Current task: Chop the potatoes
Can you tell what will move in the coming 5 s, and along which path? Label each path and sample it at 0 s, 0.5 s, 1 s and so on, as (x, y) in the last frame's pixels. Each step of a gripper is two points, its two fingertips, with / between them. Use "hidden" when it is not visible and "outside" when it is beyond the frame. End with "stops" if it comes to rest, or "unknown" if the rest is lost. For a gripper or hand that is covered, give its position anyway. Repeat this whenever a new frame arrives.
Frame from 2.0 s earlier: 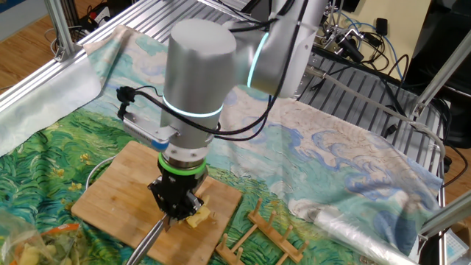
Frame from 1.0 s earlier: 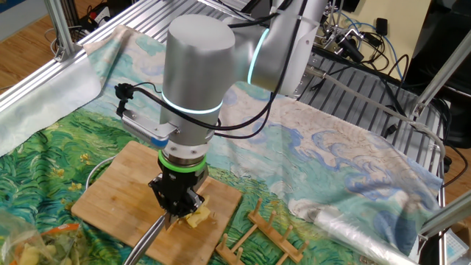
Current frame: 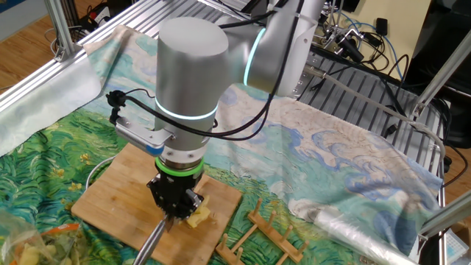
steel-handled knife: (166, 223) (168, 221) (170, 220) (171, 218) (174, 215) (176, 211) (179, 208) stops
gripper: (175, 220)/(171, 218) (178, 219)/(170, 215) (182, 215)/(175, 211) (179, 212)/(178, 212) (180, 211)/(180, 211) (184, 205)/(184, 204) (190, 198)/(190, 198) (191, 200)/(190, 200) stops

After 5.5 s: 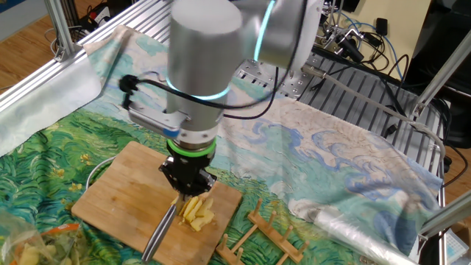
gripper: (185, 198)/(185, 197) (181, 197)/(181, 197) (181, 197)/(180, 197) (182, 192)/(181, 192) (184, 202)/(183, 202) (184, 205)/(184, 205) (184, 205)/(183, 204) (184, 201)/(183, 201) (185, 207)/(184, 207) (185, 207)/(185, 207) (186, 203)/(185, 203)

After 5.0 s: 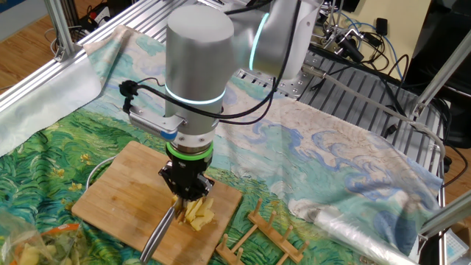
steel-handled knife: (175, 208) (176, 209) (177, 210) (174, 204) (171, 199) (170, 199) (167, 200) stops
gripper: (185, 204)/(185, 204) (187, 205)/(186, 205) (188, 206)/(188, 205) (186, 196)/(186, 196) (183, 195)/(182, 195) (182, 195)/(181, 195) stops

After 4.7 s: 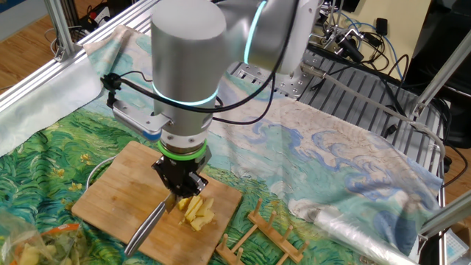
steel-handled knife: (166, 203) (165, 200) (162, 194) (164, 196) (167, 197) stops

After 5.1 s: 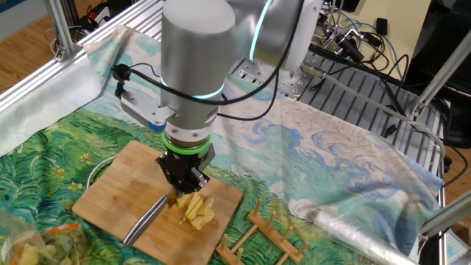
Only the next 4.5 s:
steel-handled knife: (167, 197) (167, 201) (168, 205) (167, 203) (166, 202) (165, 206) (164, 210) (164, 212) stops
gripper: (181, 194)/(180, 194) (182, 202)/(181, 202) (181, 202)/(181, 202) (179, 199)/(179, 199) (178, 197)/(178, 197) (176, 200)/(176, 200) (177, 211)/(176, 210) stops

